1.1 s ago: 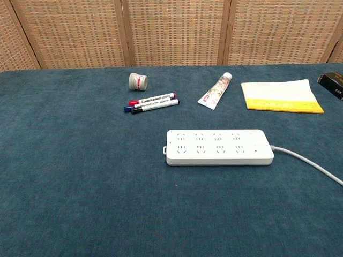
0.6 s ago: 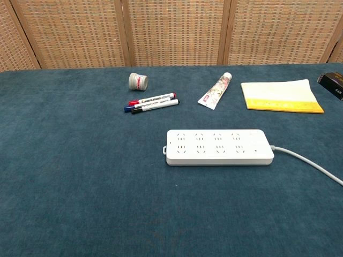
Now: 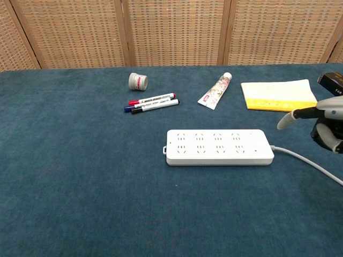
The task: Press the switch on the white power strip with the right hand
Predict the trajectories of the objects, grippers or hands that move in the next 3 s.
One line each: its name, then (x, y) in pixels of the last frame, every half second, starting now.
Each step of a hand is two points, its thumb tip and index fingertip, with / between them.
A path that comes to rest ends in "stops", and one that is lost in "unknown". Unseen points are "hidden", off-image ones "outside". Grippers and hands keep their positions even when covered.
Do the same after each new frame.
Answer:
right robot hand: (319, 126)/(279, 127) (284, 130)/(252, 133) (279, 135)/(252, 141) (277, 132)/(252, 140) (276, 134)/(252, 142) (275, 134)/(254, 144) (295, 72)/(259, 80)

